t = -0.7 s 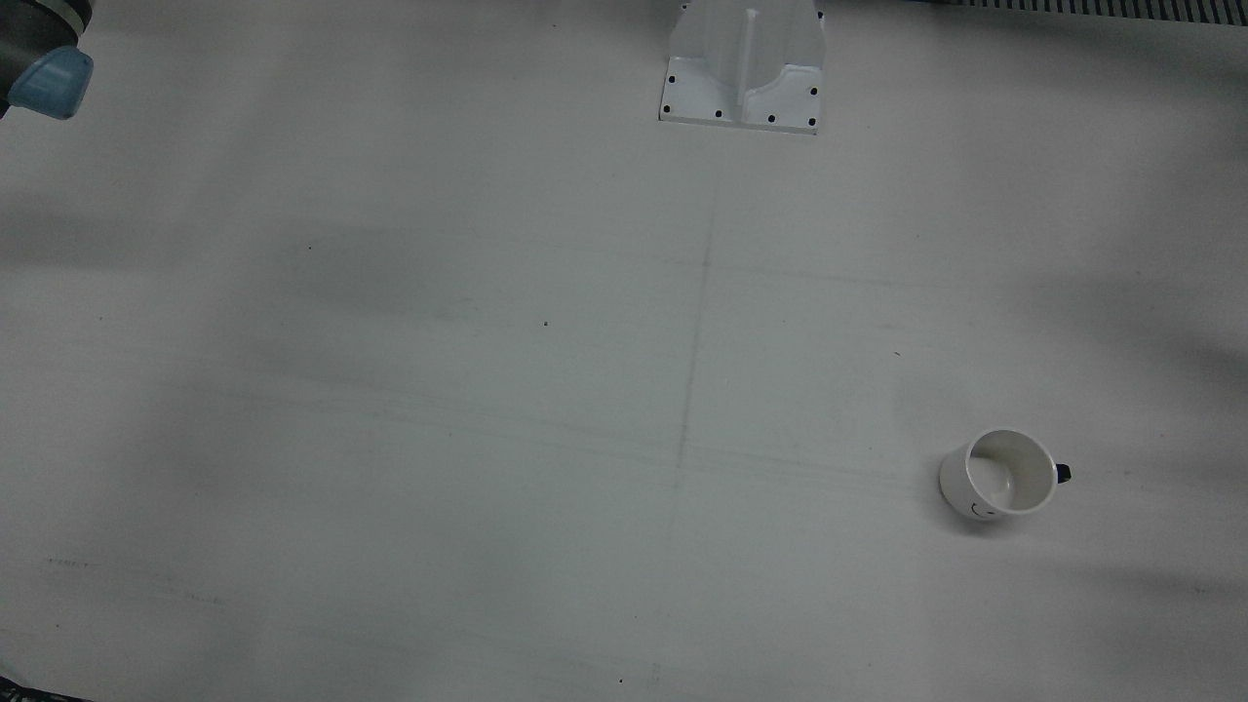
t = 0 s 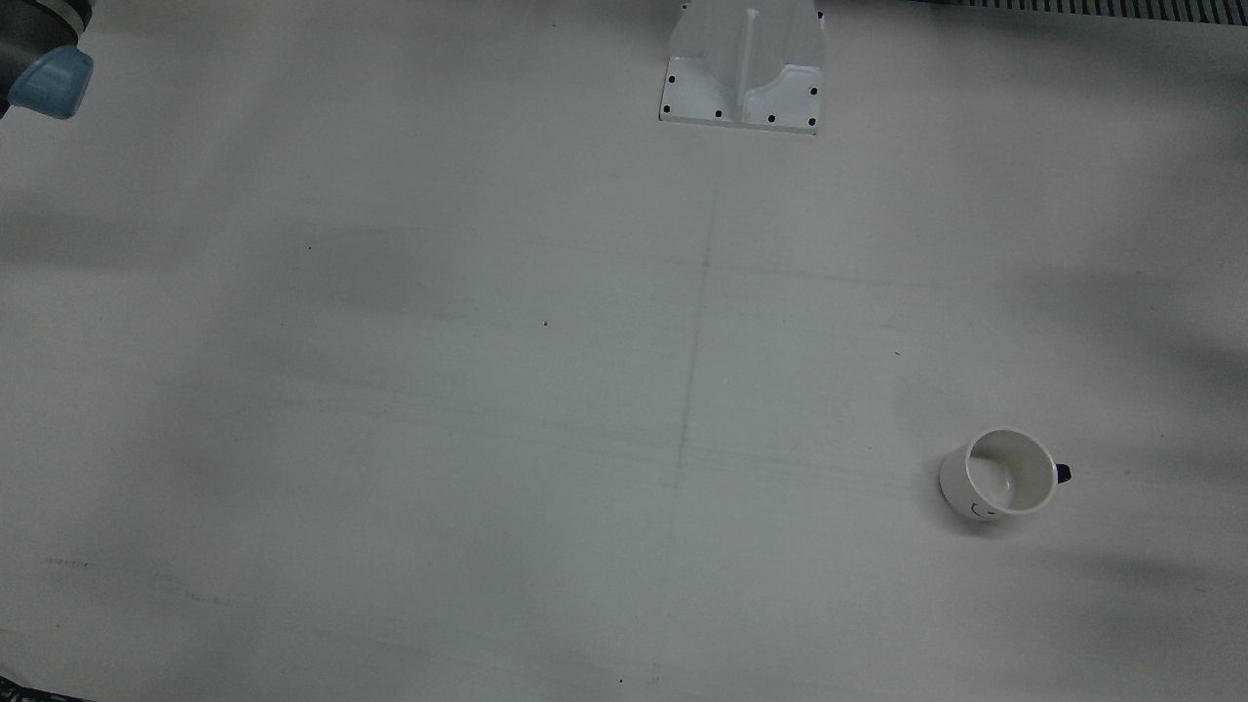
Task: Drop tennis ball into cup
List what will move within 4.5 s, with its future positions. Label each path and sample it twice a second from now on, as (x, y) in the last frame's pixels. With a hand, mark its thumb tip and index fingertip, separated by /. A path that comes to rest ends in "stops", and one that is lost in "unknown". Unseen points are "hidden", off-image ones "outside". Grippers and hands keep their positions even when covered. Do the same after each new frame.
yellow tennis ball: hidden hidden (1035, 448) (1048, 446) (1050, 449) (1030, 462) (1009, 475) (996, 484) stops
five-fingered robot hand: outside outside (979, 408)/(982, 440) (1000, 412)/(994, 438) (1014, 415)/(1002, 437) outside outside outside outside outside

